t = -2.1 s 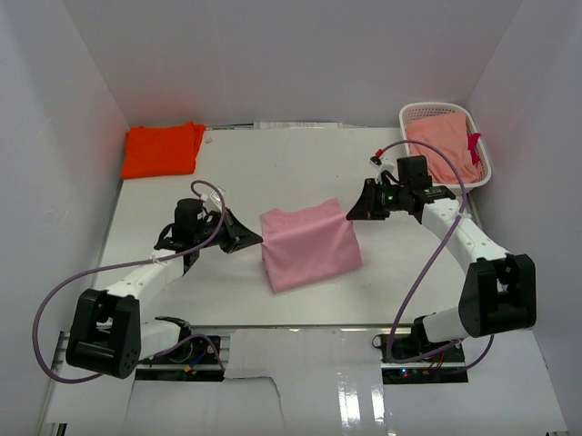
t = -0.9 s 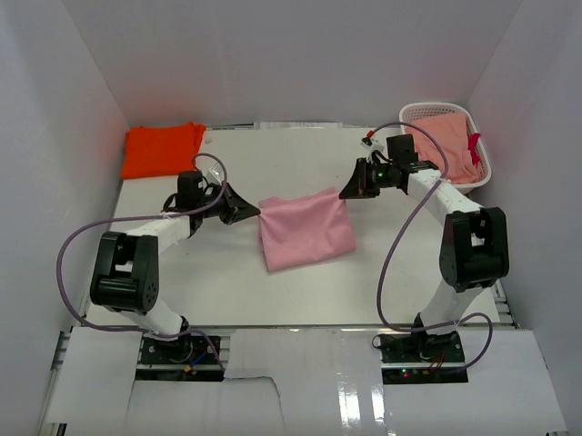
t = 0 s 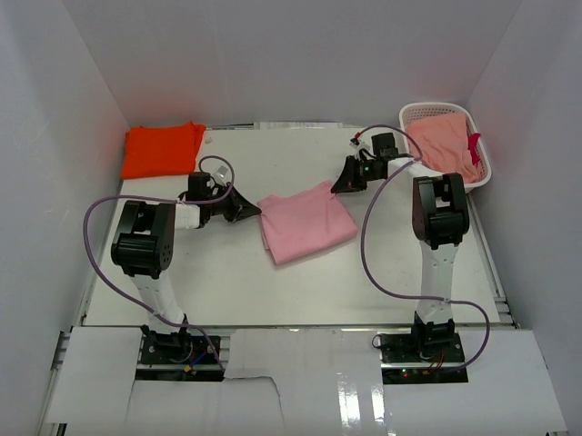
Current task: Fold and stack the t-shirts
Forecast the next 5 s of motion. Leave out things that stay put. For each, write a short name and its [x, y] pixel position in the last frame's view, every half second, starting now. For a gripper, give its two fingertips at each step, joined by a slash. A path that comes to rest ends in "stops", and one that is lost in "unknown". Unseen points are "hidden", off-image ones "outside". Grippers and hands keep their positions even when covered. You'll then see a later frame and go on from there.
robot's left gripper: [260, 210]/[260, 210] [258, 212]/[258, 212] [256, 211]/[256, 211] [251, 193]/[254, 190] [277, 189]/[277, 189] [324, 198]/[324, 198] [329, 197]/[329, 197] [333, 204]/[333, 204] [334, 200]/[334, 200] [325, 196]/[325, 196] [316, 191]/[316, 191]
robot's right gripper: [332, 191]/[332, 191] [331, 188]/[335, 190] [330, 185]/[336, 187] [329, 185]/[339, 187] [335, 204]/[341, 205] [334, 214]/[334, 214] [329, 224]/[329, 224] [327, 231]/[327, 231] stops

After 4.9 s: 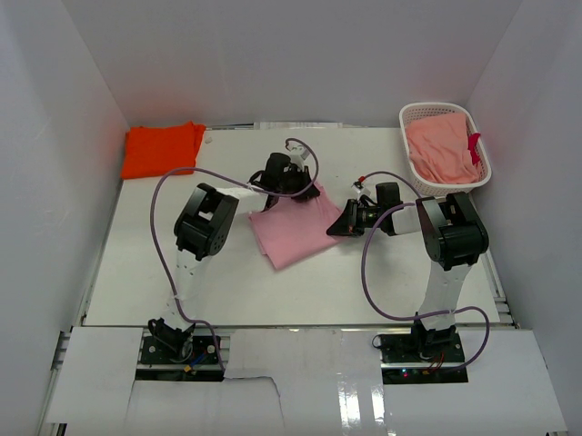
robot's left gripper: [318, 192]/[318, 192] [314, 175]/[314, 175] [313, 174]/[313, 174] [298, 215]/[298, 215] [300, 250]/[300, 250] [301, 248]/[301, 248] [301, 256]/[301, 256] [289, 260]/[289, 260] [259, 256]/[259, 256] [252, 263]/[252, 263] [250, 218]/[250, 218]
robot's right gripper: [327, 232]/[327, 232] [326, 232]/[326, 232] [325, 233]/[325, 233] [324, 233]/[324, 233] [316, 237]/[316, 237] [311, 243]/[311, 243] [311, 243]/[311, 243] [312, 244]/[312, 244] [312, 244]/[312, 244] [314, 246]/[314, 246] [317, 233]/[317, 233]

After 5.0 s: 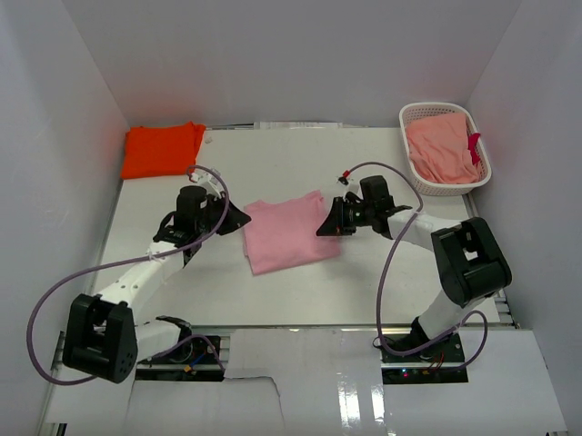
robot's left gripper: [250, 218]/[250, 218] [260, 219]/[260, 219] [264, 204]/[264, 204] [264, 210]/[264, 210] [255, 219]/[255, 219] [249, 220]/[249, 220] [248, 219]/[248, 219] [248, 189]/[248, 189] [230, 217]/[232, 215] [232, 224]/[236, 222] [231, 227]/[237, 224]
robot's right gripper: [317, 233]/[317, 233] [304, 196]/[314, 198] [312, 200]/[312, 200] [313, 205]/[313, 205] [316, 204]/[316, 204] [322, 201]/[322, 201] [320, 199]/[328, 201] [319, 195]/[329, 200] [316, 197]/[324, 201] [312, 199]/[318, 203] [316, 204]/[316, 204]

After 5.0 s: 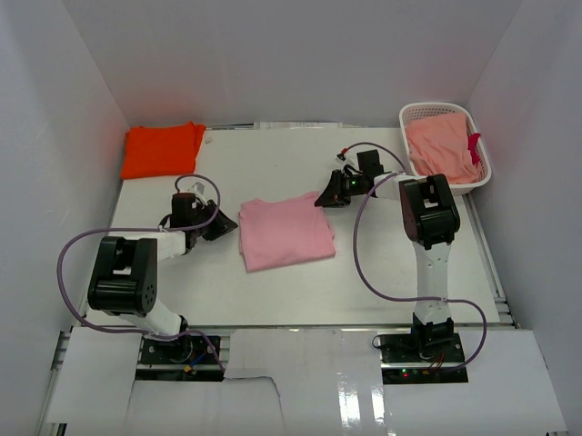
robot's left gripper: [231, 227]/[236, 224] [238, 227]/[244, 223] [243, 227]/[244, 226] [245, 227]/[247, 225] [247, 225]/[247, 225] [244, 220]/[244, 220] [244, 209]/[244, 209] [246, 213]/[246, 213] [248, 215]/[248, 215] [246, 217]/[250, 215] [246, 217]/[254, 212]
robot's right gripper: [315, 204]/[316, 204] [316, 204]/[316, 204] [316, 204]/[316, 204] [316, 204]/[316, 204] [315, 204]/[316, 205] [319, 198]/[329, 202] [328, 198]/[339, 203] [325, 200]/[337, 205] [314, 206]/[326, 210] [315, 210]/[321, 212] [318, 214]/[318, 214]

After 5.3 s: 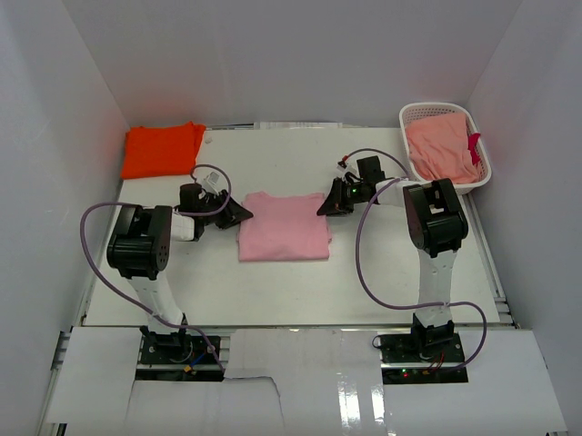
pink t-shirt: [284, 227] [284, 227] [280, 219] [276, 204] [265, 178] [247, 158] [223, 146] [206, 143] [184, 139] [171, 137] [159, 137]
robot's left gripper: [248, 217]/[253, 214] [251, 217]/[251, 217] [251, 209]/[251, 209] [250, 181]/[250, 181] [249, 154]/[249, 154] [218, 142]/[218, 142] [203, 127]/[203, 127] [176, 128]/[176, 128] [154, 124]/[154, 124] [141, 117]/[141, 117] [124, 119]/[124, 119]
robot's right gripper: [318, 214]/[318, 214] [313, 211]/[319, 214] [320, 209]/[339, 213] [332, 225]/[354, 228] [336, 225]/[358, 226] [336, 234]/[358, 235] [334, 242]/[355, 243] [328, 249]/[349, 248] [325, 254]/[346, 251] [320, 260]/[341, 257] [317, 265]/[338, 261]

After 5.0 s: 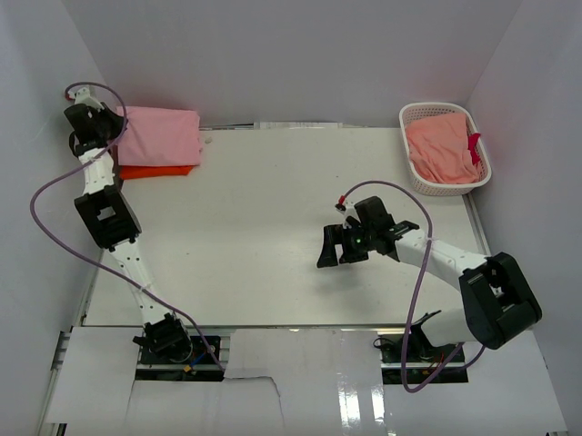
robot's left gripper: [124, 119]/[124, 119] [125, 121]/[125, 121] [129, 130]/[129, 130] [131, 137]/[135, 135] [124, 139]/[141, 131] [113, 105]/[114, 104] [124, 109]/[124, 109] [131, 116]/[131, 116] [143, 129]/[143, 129] stops
robot's right gripper: [318, 265]/[338, 261] [316, 267]/[336, 263] [314, 268]/[334, 265] [313, 270]/[334, 267] [313, 271]/[333, 268] [310, 273]/[330, 269] [309, 273]/[329, 269] [308, 272]/[329, 269] stops

